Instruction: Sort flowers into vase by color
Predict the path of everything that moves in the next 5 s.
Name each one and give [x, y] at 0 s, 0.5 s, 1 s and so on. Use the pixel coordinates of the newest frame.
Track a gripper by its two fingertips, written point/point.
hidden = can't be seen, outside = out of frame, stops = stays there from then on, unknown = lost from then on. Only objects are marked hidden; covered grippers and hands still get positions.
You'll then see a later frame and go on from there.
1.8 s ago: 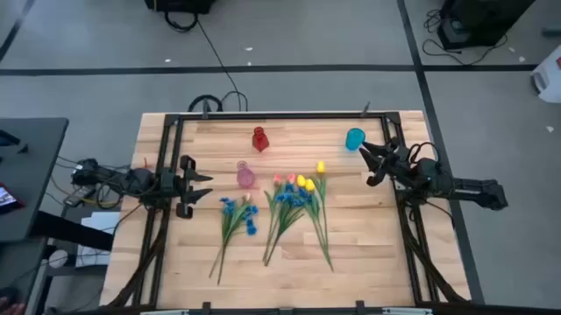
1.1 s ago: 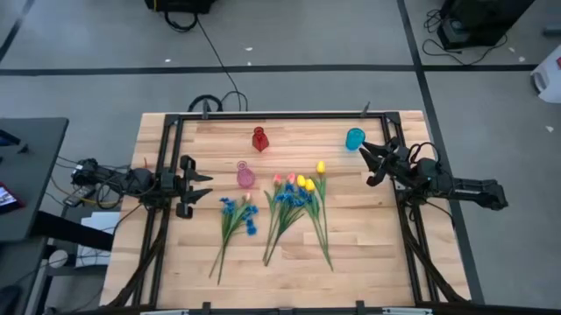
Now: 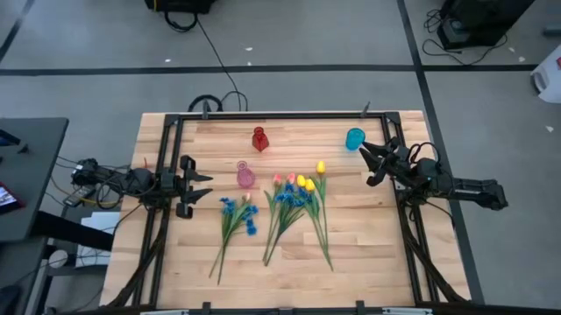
robot's left gripper: [213, 179]/[212, 189] [213, 179]/[212, 189] [213, 179]/[212, 189] [209, 176]/[209, 186] [207, 171]/[207, 181] [207, 164]/[208, 173] [204, 157]/[206, 165] stops
robot's right gripper: [360, 148]/[363, 143] [360, 148]/[363, 143] [360, 148]/[363, 143] [360, 148]/[363, 142] [366, 143]/[368, 138] [353, 157]/[353, 152] [321, 197]/[324, 193] [315, 221]/[320, 217] [318, 224]/[322, 220] stops

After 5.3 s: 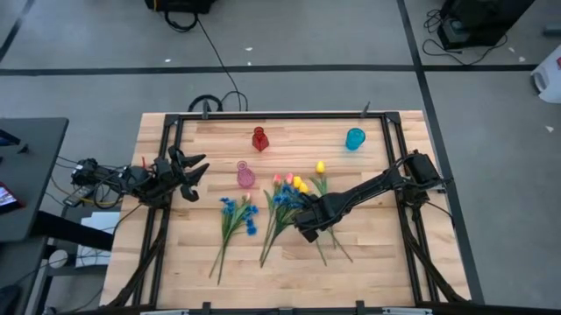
yellow tulip: [323, 220] [315, 192] [284, 157] [267, 149] [251, 141] [242, 141] [245, 153] [247, 163] stops
robot's left gripper: [206, 156]/[209, 164] [207, 157]/[210, 165] [208, 159]/[211, 166] [213, 166]/[215, 173] stops
robot's right gripper: [322, 222]/[322, 221] [315, 195]/[316, 194] [282, 162]/[282, 162] [243, 152]/[243, 152] [243, 139]/[243, 139] [239, 149]/[240, 148] [242, 155]/[243, 151] [270, 171]/[273, 162] [330, 198]/[336, 192] [333, 202]/[338, 197] [334, 206]/[338, 202]

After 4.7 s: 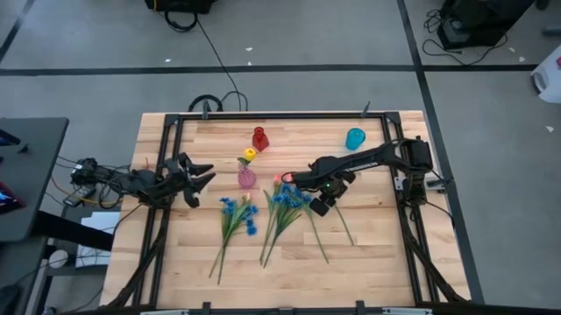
yellow tulip: [333, 200] [334, 200] [312, 178] [290, 155] [275, 131] [270, 110] [267, 117] [261, 132] [260, 143] [258, 149] [253, 154]
robot's right gripper: [333, 204]/[338, 199] [335, 206]/[337, 204] [334, 196]/[334, 196] [304, 172]/[304, 171] [265, 141]/[265, 141] [261, 127]/[261, 127] [259, 127]/[259, 127] [253, 140]/[253, 140] [253, 150]/[253, 147] [255, 156]/[255, 148] [249, 157]/[250, 148]

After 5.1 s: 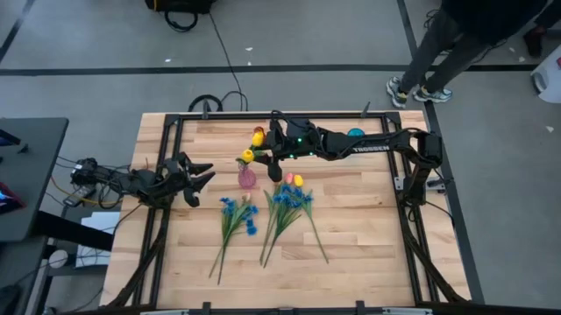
yellow tulip: [310, 214] [310, 214] [310, 214] [310, 214] [310, 214] [310, 214] [311, 215] [314, 198] [287, 161] [252, 121] [245, 103]
robot's right gripper: [249, 159]/[250, 150] [251, 164]/[252, 151] [270, 175]/[272, 160] [282, 194]/[285, 180] [307, 214]/[316, 206] [311, 224]/[319, 217] [311, 222]/[315, 218] [323, 205]/[323, 205] [294, 170]/[294, 170] [257, 125]/[257, 125] [244, 120]/[244, 119]

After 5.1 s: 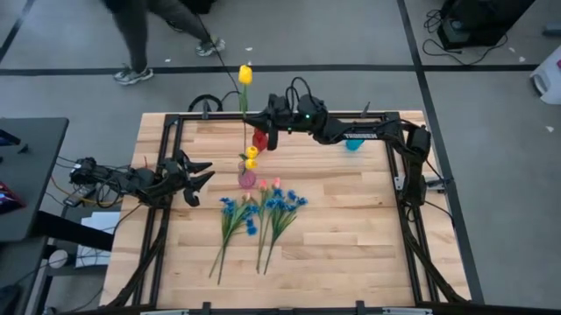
yellow tulip: [245, 104] [241, 114] [238, 125] [239, 133] [240, 141] [240, 146] stops
robot's left gripper: [212, 164]/[214, 172] [211, 163]/[213, 171] [211, 163]/[213, 170] [211, 163]/[214, 171] [212, 164]/[214, 171] [211, 162]/[213, 170] [214, 169]/[215, 176] [218, 187]/[216, 194] [220, 188]/[219, 196] [221, 189]/[220, 197] [220, 180]/[221, 188]
robot's right gripper: [244, 118]/[244, 118] [241, 129]/[241, 129] [239, 138]/[239, 138] [241, 152]/[241, 147] [265, 159]/[266, 152] [282, 200]/[288, 195] [277, 237]/[283, 232] [271, 246]/[277, 241] [277, 251]/[283, 245] [273, 245]/[278, 239] [269, 242]/[279, 233]

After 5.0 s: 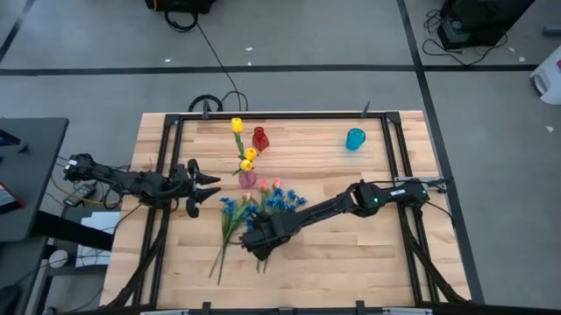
blue flower bunch: [280, 221] [282, 218] [289, 213] [288, 213] [283, 214] [294, 208] [319, 179] [304, 140] [282, 102] [258, 91] [254, 101]
robot's left gripper: [220, 180]/[221, 188] [220, 180]/[220, 188] [220, 180]/[221, 188] [220, 180]/[221, 188] [220, 180]/[221, 188] [220, 180]/[221, 188] [220, 180]/[220, 188] [220, 178]/[221, 186] [213, 162]/[217, 170] [209, 155]/[213, 163] [208, 153]/[212, 161]
robot's right gripper: [269, 242]/[279, 233] [277, 240]/[288, 231] [287, 230]/[296, 220] [292, 236]/[300, 229] [294, 235]/[296, 234] [308, 227]/[308, 227] [332, 198]/[332, 198] [308, 163]/[308, 163] [276, 130]/[277, 130] [257, 111]/[257, 111] [257, 118]/[257, 117]

